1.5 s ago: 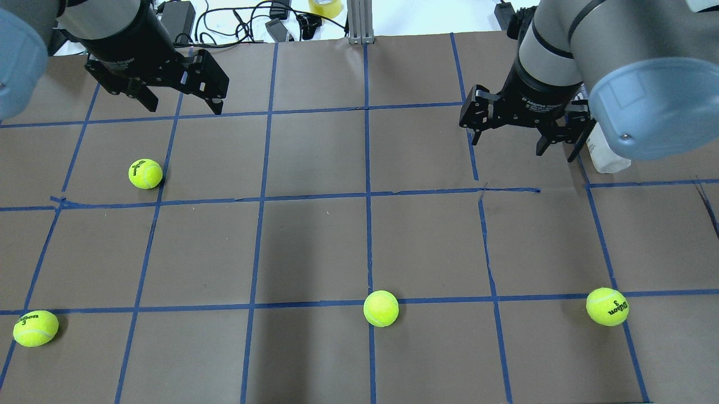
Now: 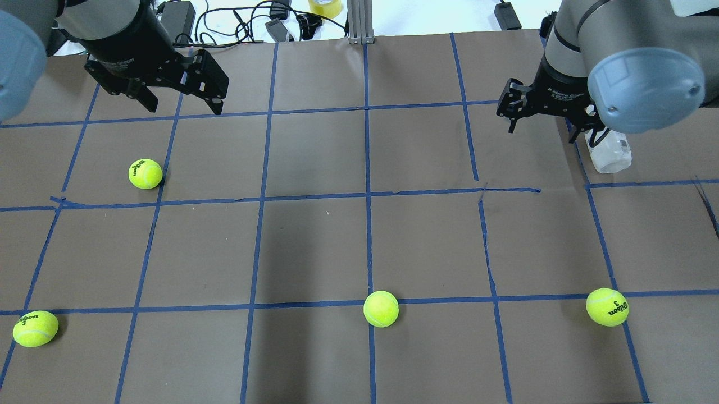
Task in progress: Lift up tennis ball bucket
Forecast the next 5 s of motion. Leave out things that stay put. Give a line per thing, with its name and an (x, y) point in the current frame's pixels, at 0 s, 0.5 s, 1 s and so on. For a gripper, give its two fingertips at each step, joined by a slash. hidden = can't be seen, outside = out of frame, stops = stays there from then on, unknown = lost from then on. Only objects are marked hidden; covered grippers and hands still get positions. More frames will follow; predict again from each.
clear tennis ball can with white label: (602, 127) (602, 127) (602, 127) (602, 127) (602, 127) (602, 127) (602, 127) (606, 115) (558, 104) (496, 93) (438, 101)
robot's right gripper: (514, 129)/(569, 138) (560, 114)/(609, 123) (576, 95)/(620, 97) (575, 103)/(615, 101) (573, 111)/(612, 107) (571, 112)/(609, 107) (572, 113)/(605, 108) (580, 102)/(600, 98) (542, 83)/(562, 77) (463, 77)/(479, 66) (407, 97)/(417, 80)

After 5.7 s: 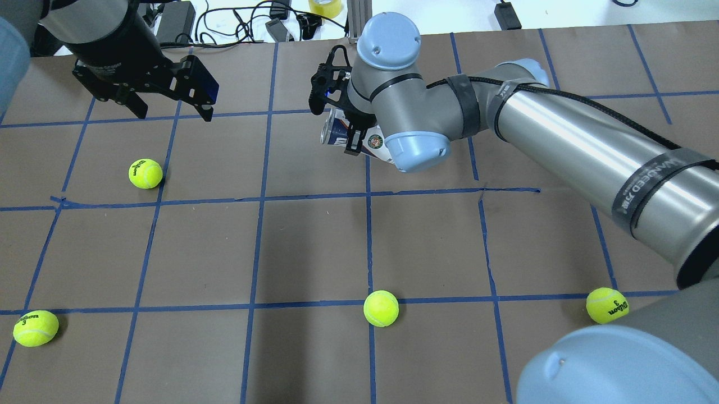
clear tennis ball can with white label: (368, 140) (347, 158) (339, 172) (339, 184) stops
robot's left gripper: (148, 114)/(208, 116) (149, 115)/(209, 117) (149, 115)/(209, 117) (150, 116)/(209, 117) (150, 116)/(210, 118) (153, 117)/(213, 117) (166, 122)/(222, 122) (208, 139)/(256, 135) (245, 151)/(284, 140) (268, 159)/(297, 142) (280, 166)/(304, 147)
robot's right gripper: (352, 146)/(357, 125) (332, 167)/(336, 144) (324, 179)/(331, 145) (324, 179)/(331, 142) (326, 169)/(337, 132) (387, 128)/(407, 95) (438, 119)/(465, 87) (493, 134)/(526, 100) (498, 141)/(540, 112) (508, 131)/(562, 111) (514, 126)/(575, 115)

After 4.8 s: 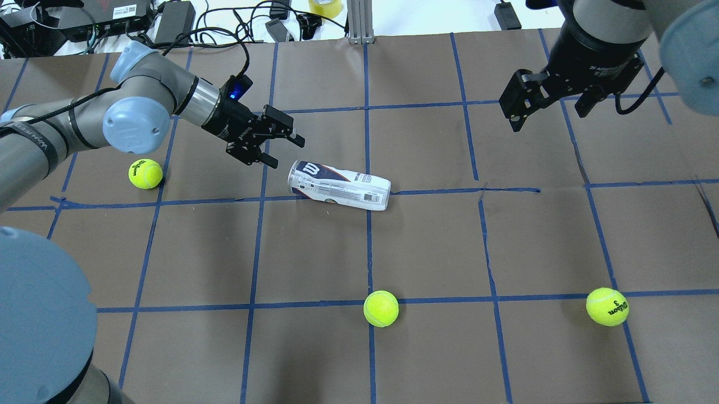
clear tennis ball can with white label: (339, 185) (339, 185) (339, 186) (336, 178) (341, 148) (325, 136) (291, 138) (283, 132) (291, 125) stops
robot's left gripper: (278, 163)/(303, 143) (288, 172)/(307, 157) (298, 171)/(304, 166) (301, 155)/(301, 155) (307, 117)/(307, 117) (303, 96)/(303, 96) (286, 110)/(286, 110) (279, 97)/(279, 97) (299, 102)/(299, 102) (301, 107)/(309, 108) (284, 93)/(327, 98)

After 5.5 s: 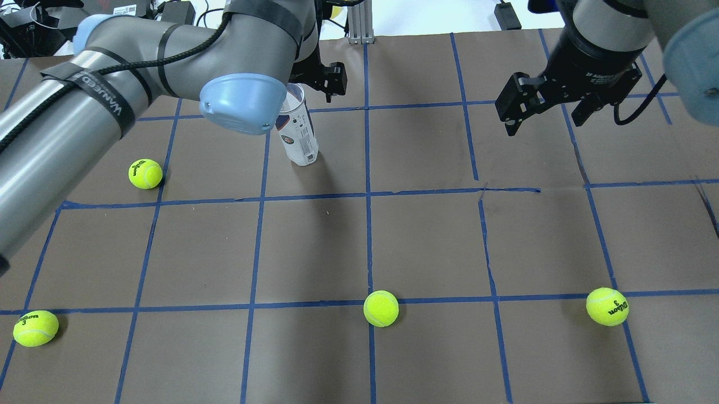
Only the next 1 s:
robot's left gripper: (277, 89)/(326, 96) (236, 113)/(292, 119) (181, 111)/(242, 109)

